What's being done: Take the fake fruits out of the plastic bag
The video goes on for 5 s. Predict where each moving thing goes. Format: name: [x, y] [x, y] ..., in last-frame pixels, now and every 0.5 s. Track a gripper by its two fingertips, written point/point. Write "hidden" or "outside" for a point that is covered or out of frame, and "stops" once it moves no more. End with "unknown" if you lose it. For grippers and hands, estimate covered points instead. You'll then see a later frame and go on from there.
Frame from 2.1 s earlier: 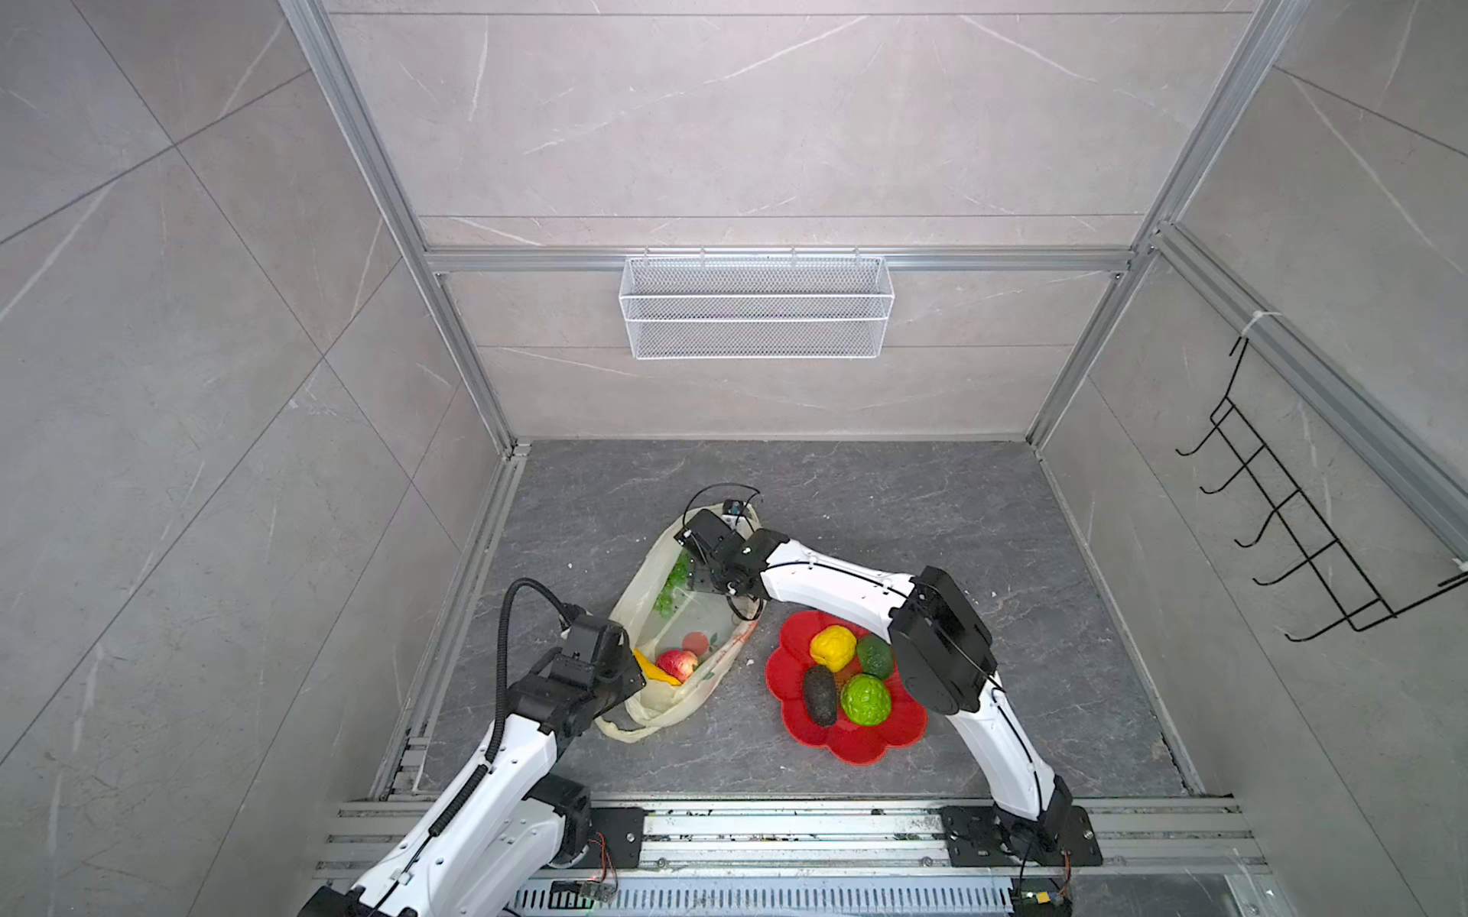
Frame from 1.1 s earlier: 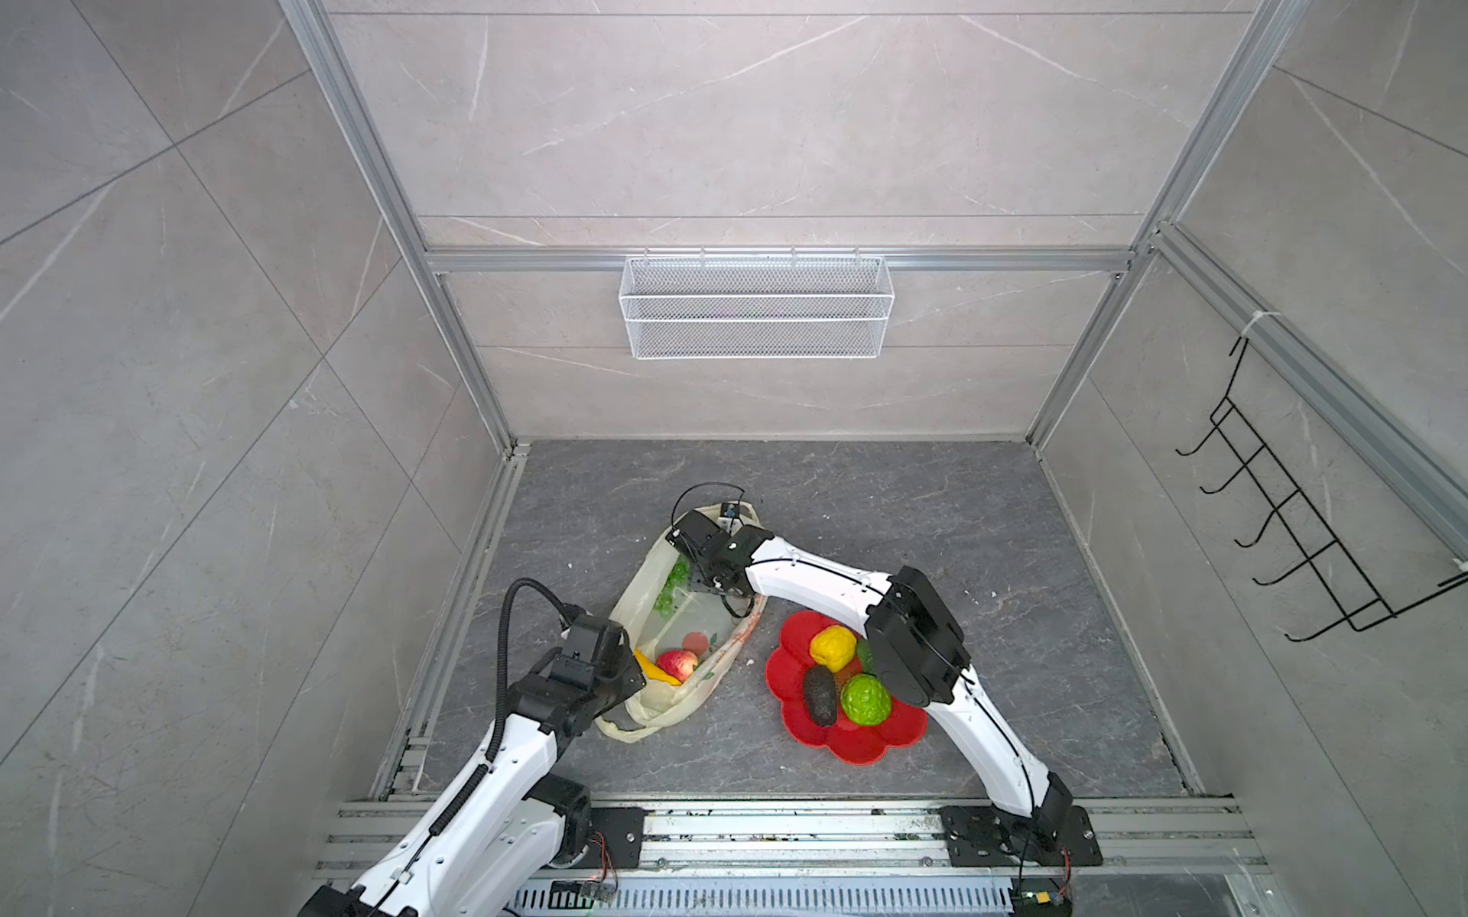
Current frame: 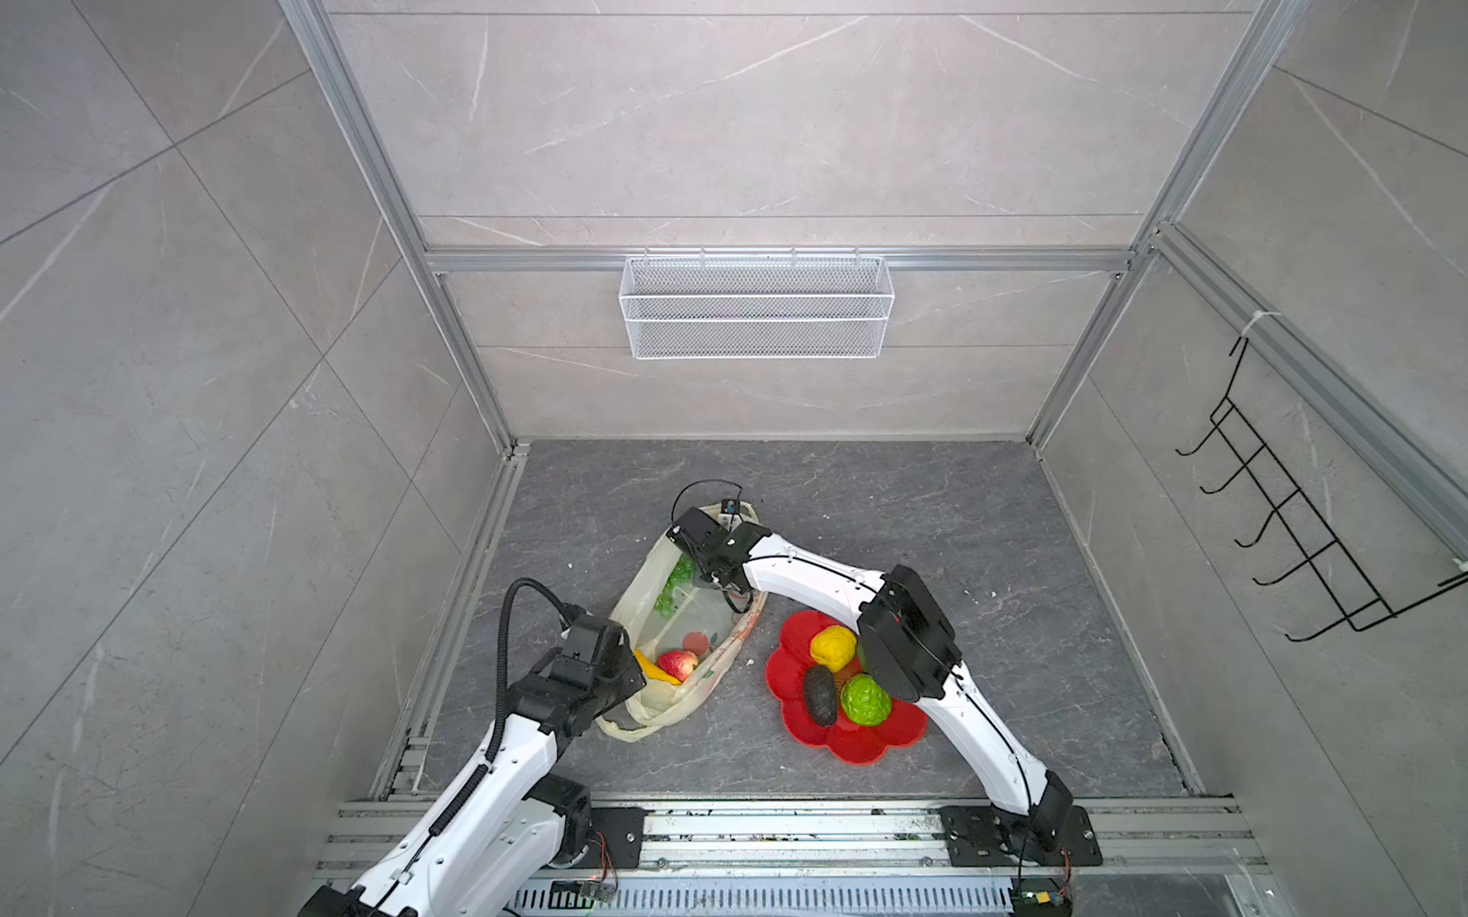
bumpy bright green fruit: [865, 699] [865, 699] [865, 699] [865, 699] [871, 703] [886, 711] [895, 715] [882, 717] [861, 723] [848, 727] [845, 727]
right gripper: [695, 585]/[723, 580] [693, 598]/[720, 594] [748, 635]/[775, 628] [812, 679]/[840, 669] [814, 700]/[843, 690] [816, 711]/[846, 702] [813, 717]/[843, 707] [805, 718]/[834, 708] [798, 716]/[830, 703] stops

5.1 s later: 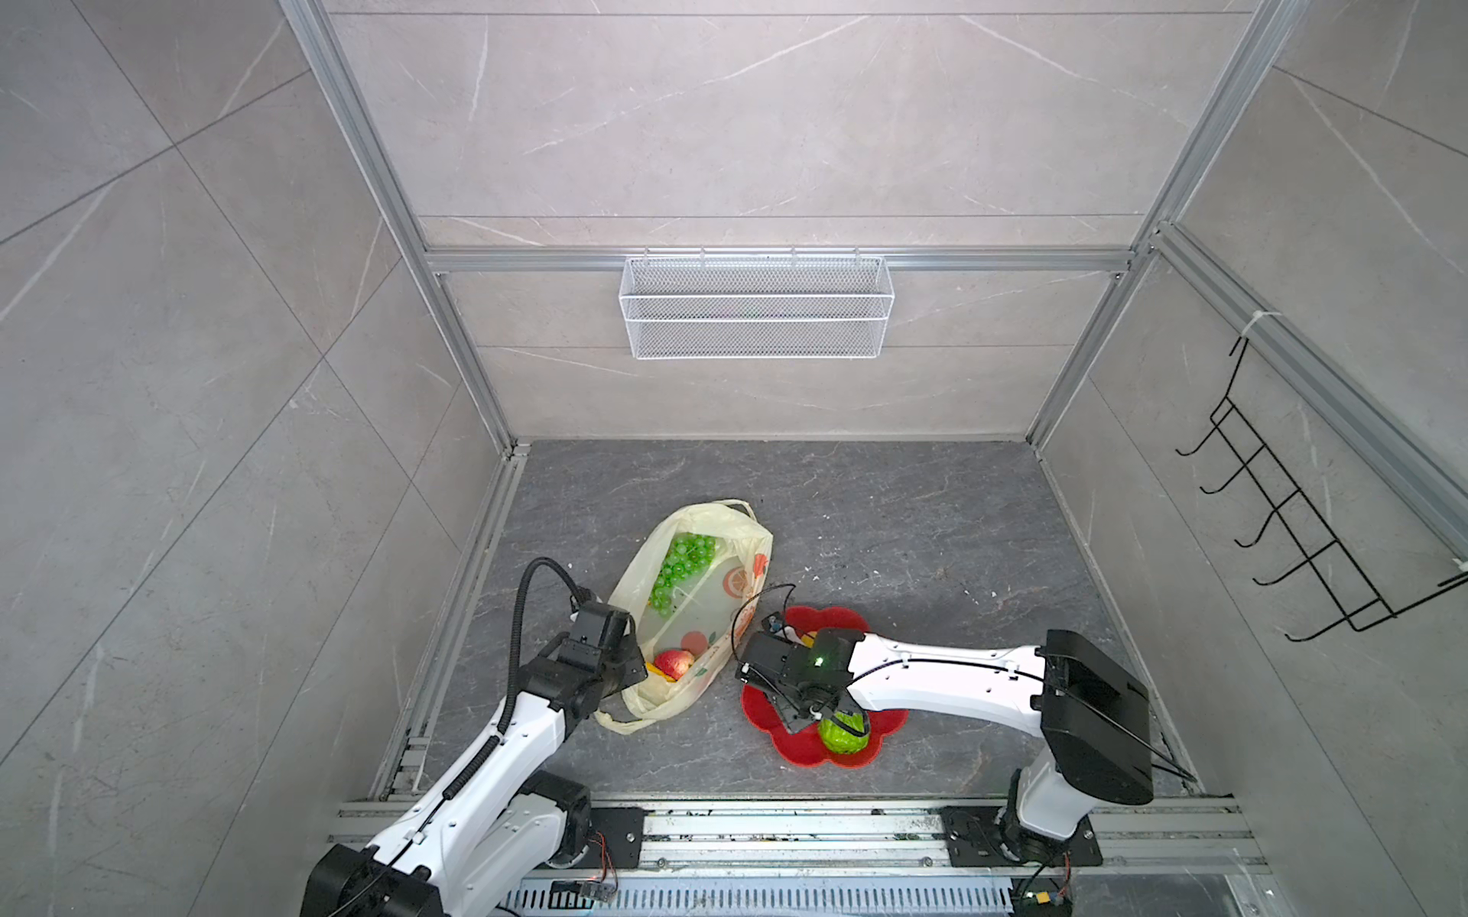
right gripper: [787, 718]/[828, 697] [777, 706]/[818, 690] [718, 686]/[750, 674] [670, 682]/[698, 665] [663, 688]/[693, 668] [663, 690]/[691, 669] [666, 686]/[693, 667] [672, 679]/[700, 663] [684, 679]/[711, 663] [681, 665]/[709, 651] [715, 660]/[742, 646]

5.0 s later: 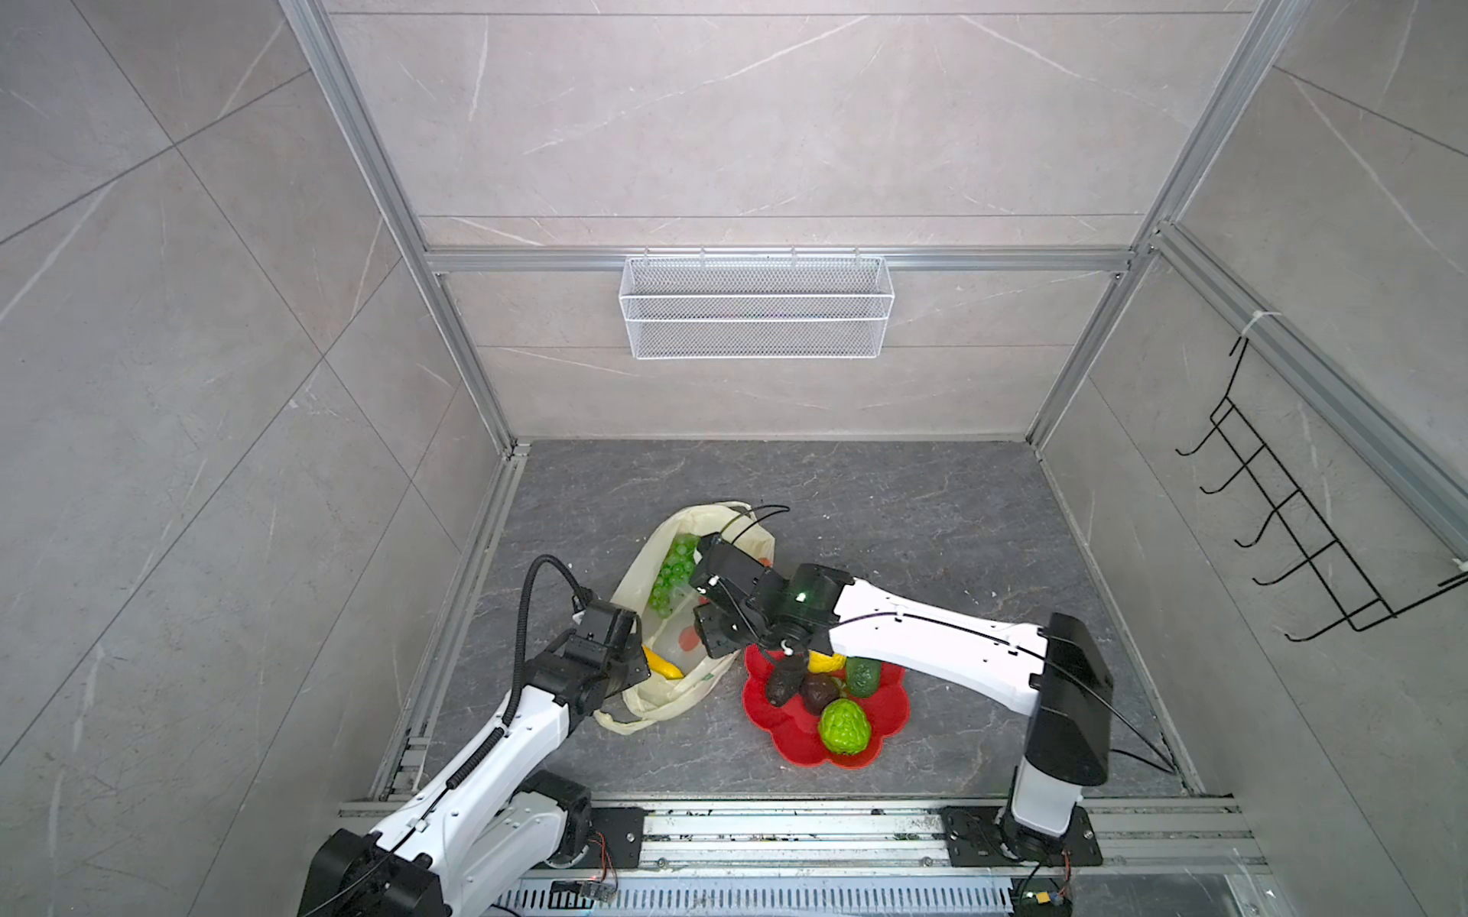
left gripper: [633, 665]/[642, 674] [633, 658]/[642, 667] [633, 656]/[642, 665] [633, 656]/[642, 665] [633, 656]/[642, 665] [632, 657]/[645, 669] [625, 645]/[644, 656] [635, 617]/[658, 624] [634, 614]/[653, 620] [607, 635]/[616, 643] [609, 630]/[613, 639]
right gripper: [709, 656]/[736, 642] [783, 714]/[810, 700] [787, 751]/[815, 734] [790, 758]/[818, 740] [791, 760]/[822, 741] [790, 745]/[825, 726] [779, 720]/[816, 707] [746, 701]/[783, 693] [702, 693]/[736, 683] [658, 685]/[688, 669] [638, 677]/[668, 656]

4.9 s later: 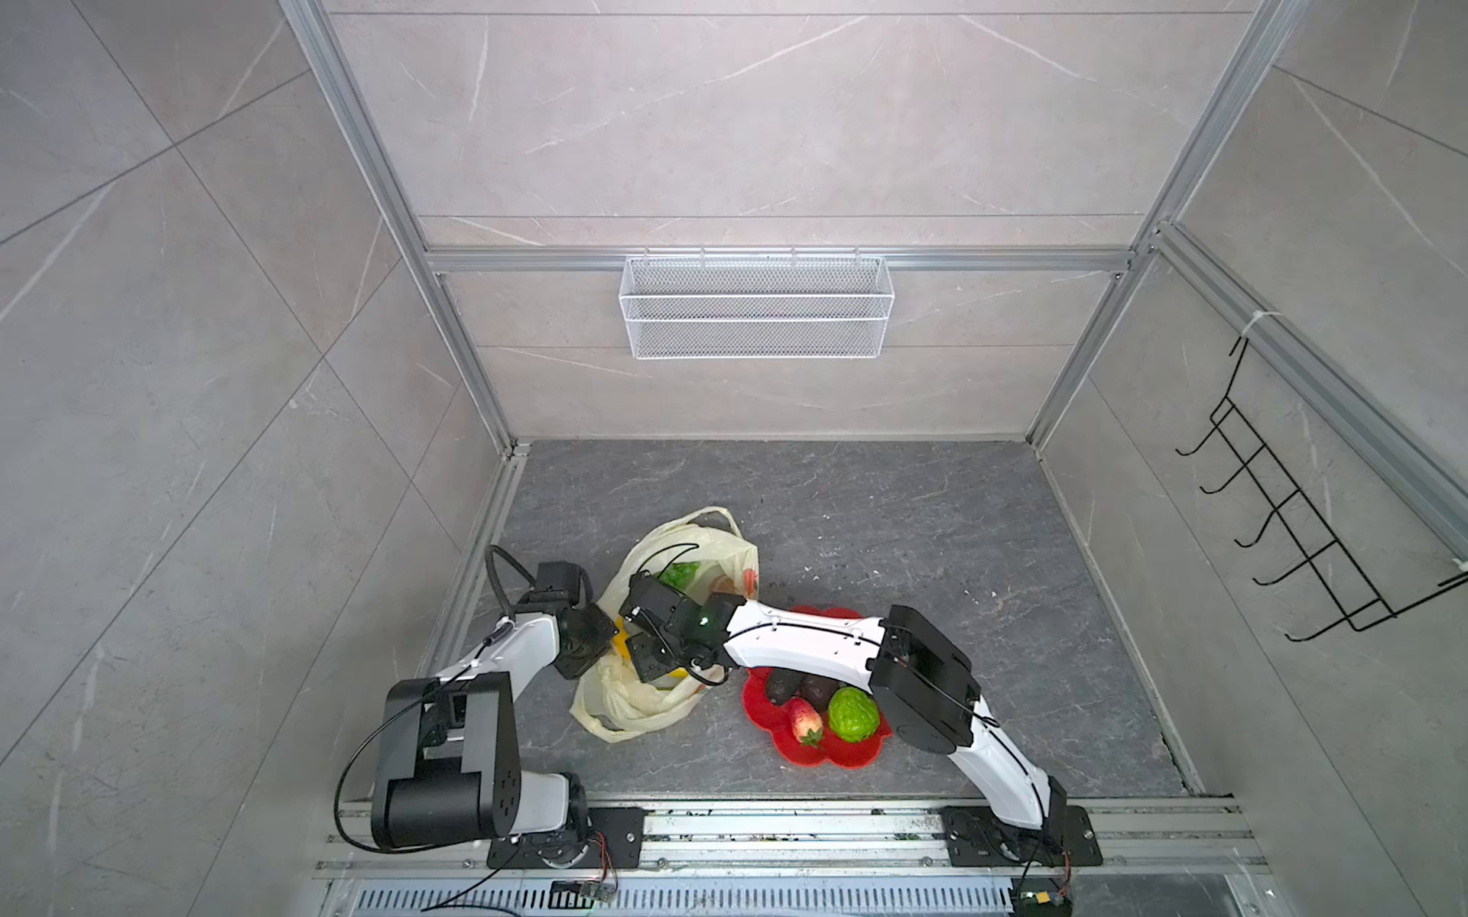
yellow fake banana: [640, 656] [654, 649] [654, 642] [656, 642] [658, 635] [654, 617] [679, 640] [732, 663] [769, 672] [782, 661] [792, 653]
right gripper: [638, 679]/[667, 658] [642, 665]/[670, 644] [645, 665]/[670, 642] [651, 665]/[672, 646] [651, 656]/[672, 637] [649, 635]/[670, 619] [670, 658]/[690, 642] [724, 678]/[746, 665] [762, 685]/[785, 676] [774, 676]/[796, 673] [784, 671]/[802, 678]

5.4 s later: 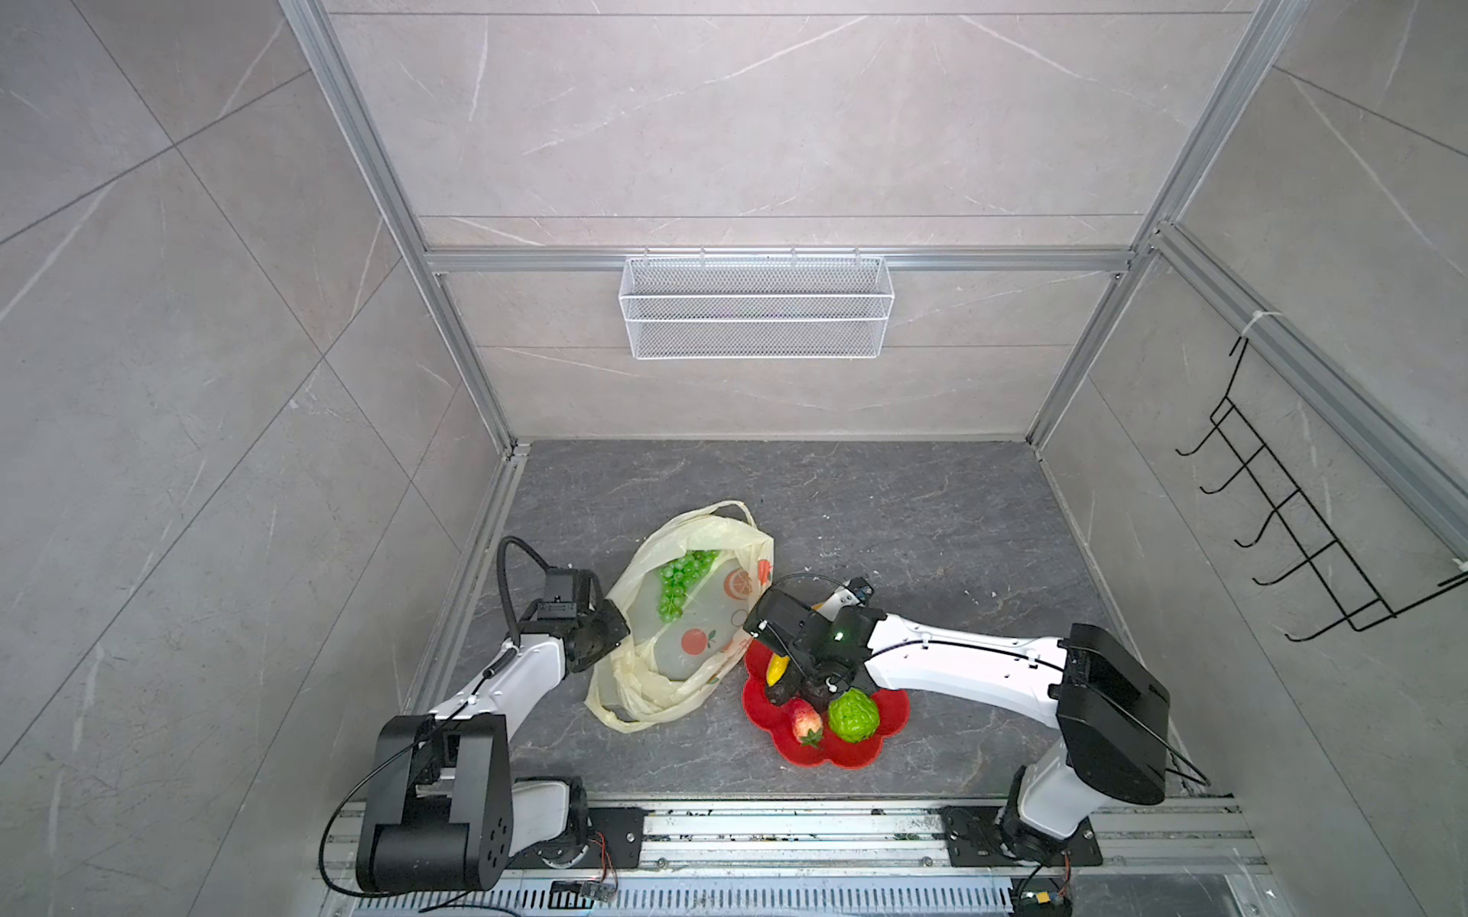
right gripper: [791, 667]/[807, 681] [788, 666]/[806, 681] [784, 662]/[807, 682] [748, 645]/[779, 663] [693, 618]/[725, 624] [676, 597]/[708, 602] [663, 579]/[694, 584] [663, 575]/[690, 578] [667, 576]/[689, 578] [675, 585]/[693, 587] [676, 596]/[695, 598]

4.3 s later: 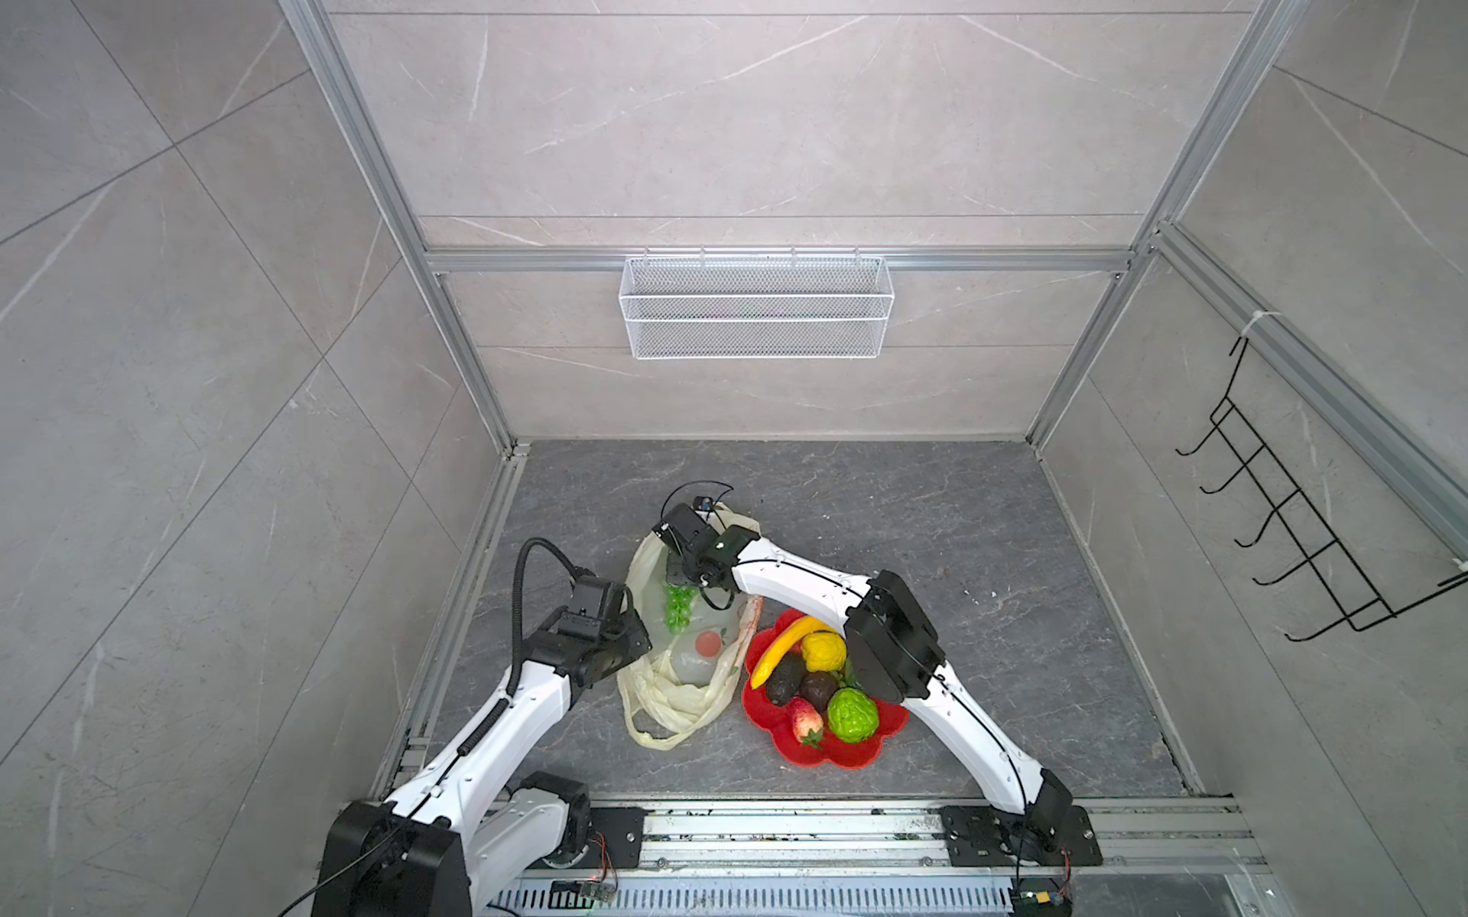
green grape bunch: [681, 594] [688, 603] [684, 612] [729, 621] [775, 631] [844, 653] [870, 664] [864, 671] [855, 675] stops
right gripper: [672, 580]/[690, 582] [679, 591]/[697, 594] [672, 603]/[690, 605] [726, 618]/[744, 622] [781, 632]/[797, 639] [849, 657]/[865, 663] [873, 669]/[889, 674] [861, 677]/[878, 681] [846, 680]/[864, 683] [833, 678]/[858, 682] [828, 670]/[860, 678]

